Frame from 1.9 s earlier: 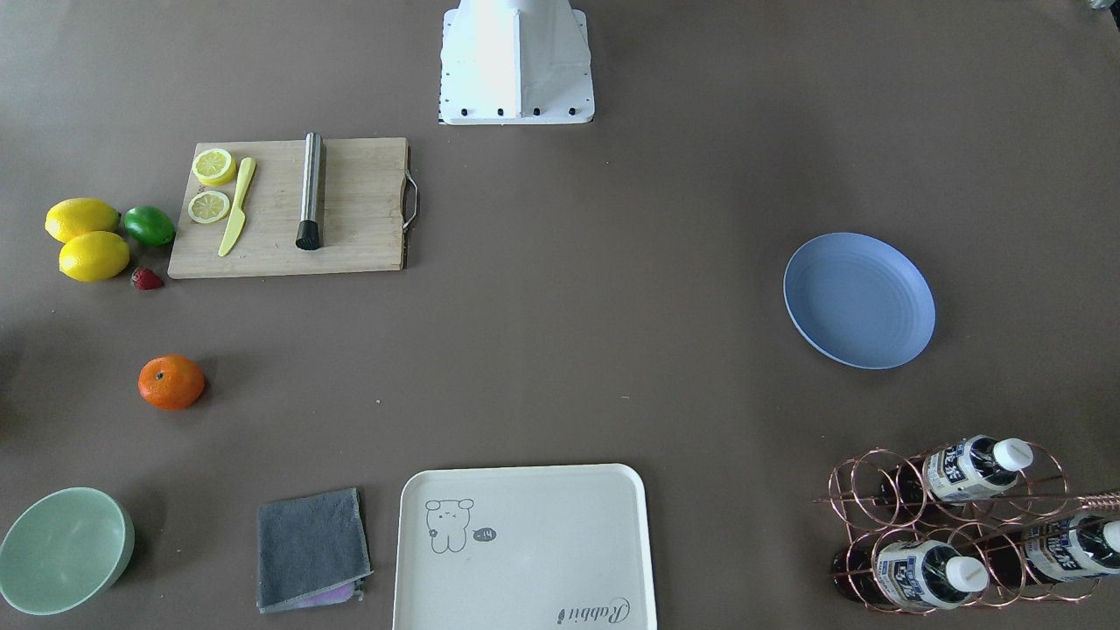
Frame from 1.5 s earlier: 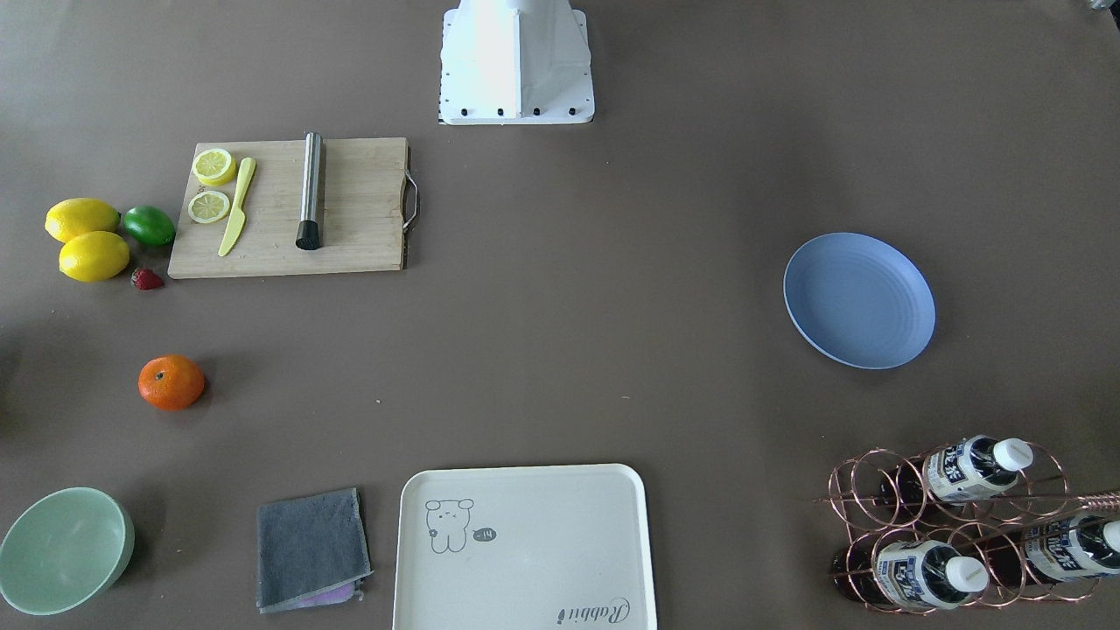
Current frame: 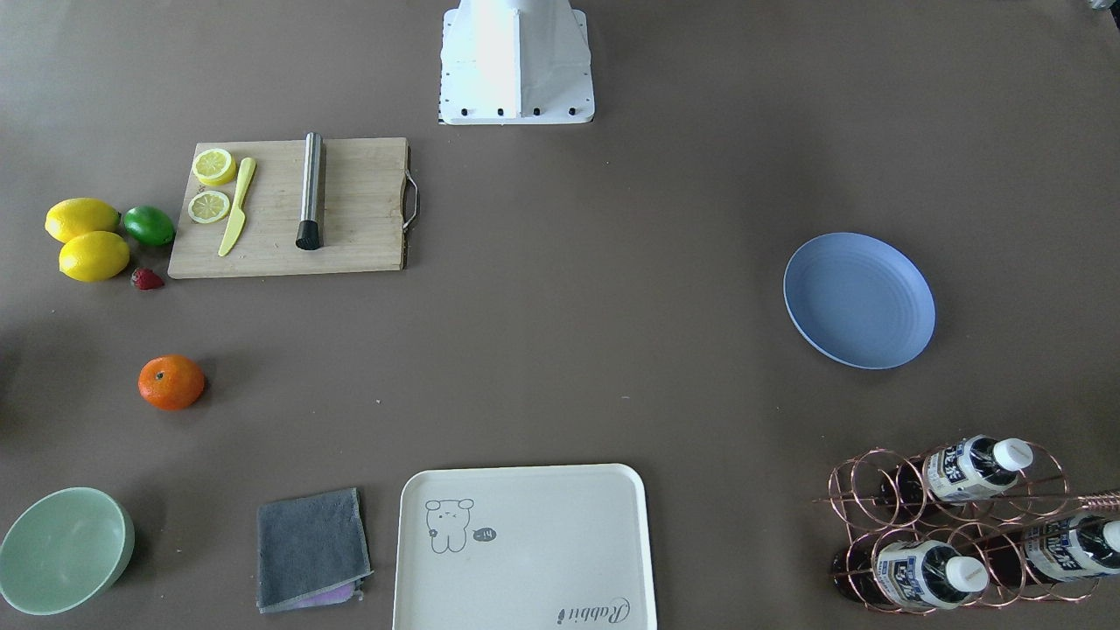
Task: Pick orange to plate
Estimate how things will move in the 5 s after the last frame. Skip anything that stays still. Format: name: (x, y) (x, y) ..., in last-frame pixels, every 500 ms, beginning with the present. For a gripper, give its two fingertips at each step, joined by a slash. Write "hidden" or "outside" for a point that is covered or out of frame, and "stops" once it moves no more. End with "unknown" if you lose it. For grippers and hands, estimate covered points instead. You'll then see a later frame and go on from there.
blue plate: (859, 299) (859, 299) (859, 299) (858, 298) (849, 290) (839, 282) (773, 290) (663, 301) (586, 306) (508, 311) (515, 313)
robot's left gripper: outside outside/(1097, 243) (1061, 313)/(1001, 288) (963, 331)/(910, 313) (946, 311)/(901, 293) (914, 297)/(907, 294) (870, 297)/(868, 296) (701, 305)/(699, 305) (586, 298)/(583, 298) (587, 306)/(584, 306) (623, 319)/(603, 316)
robot's right gripper: outside outside outside (59, 296)/outside (66, 298)/outside stops

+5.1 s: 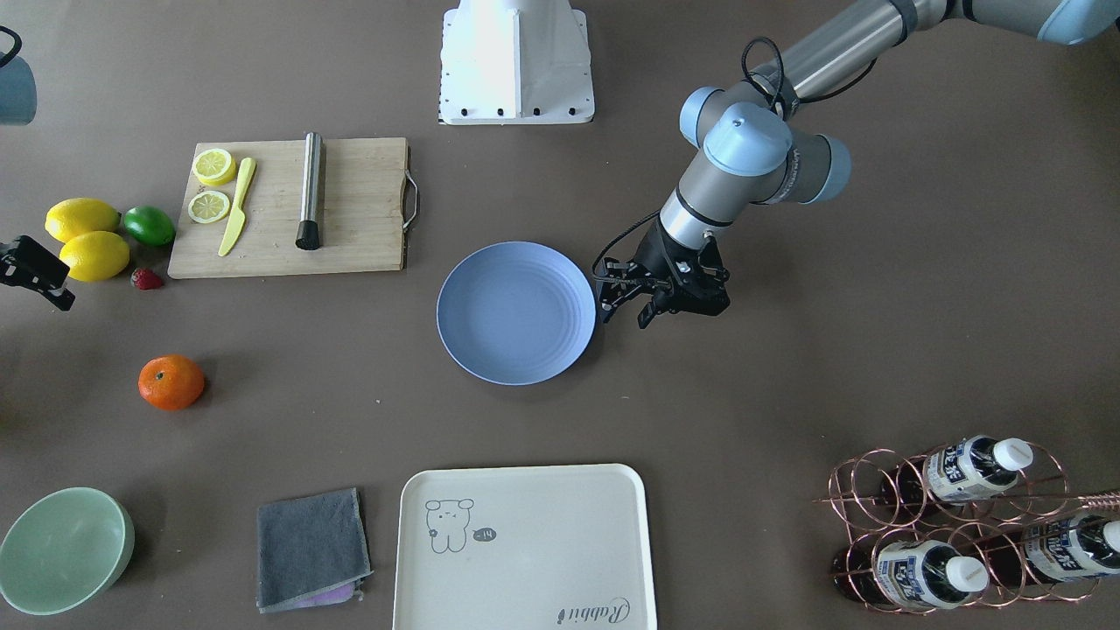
orange: (171, 382) (171, 382) (171, 382) (171, 382) (171, 382) (171, 382) (171, 382) (191, 379) (252, 370) (313, 361) (410, 334)
robot's left gripper: (640, 322)/(610, 317) (845, 315)/(780, 303) (1105, 292)/(1031, 269) outside outside outside stops
robot's right gripper: (69, 305)/outside (79, 333)/(8, 336) (98, 361)/(28, 364) (135, 390)/(63, 391) (166, 407)/(94, 406) (191, 400)/(121, 398) (207, 392)/(140, 391) (206, 388)/(142, 387) (247, 380)/(195, 378) (403, 356)/(353, 346) (520, 334)/(472, 320)

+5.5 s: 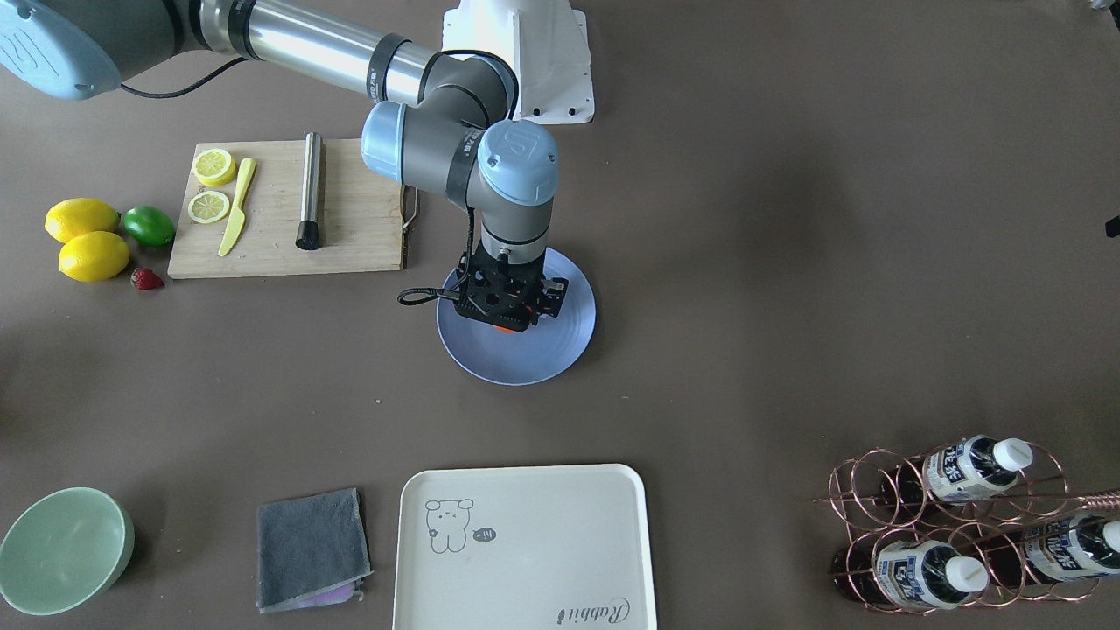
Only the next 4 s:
robot's left gripper: outside/(1118, 229) outside/(1118, 226) outside/(1118, 222) outside/(1117, 215) outside outside outside outside outside
robot's right gripper: (534, 319)/(488, 307) (542, 317)/(485, 303) (452, 355)/(384, 345) (169, 392)/(86, 396) outside outside outside stops

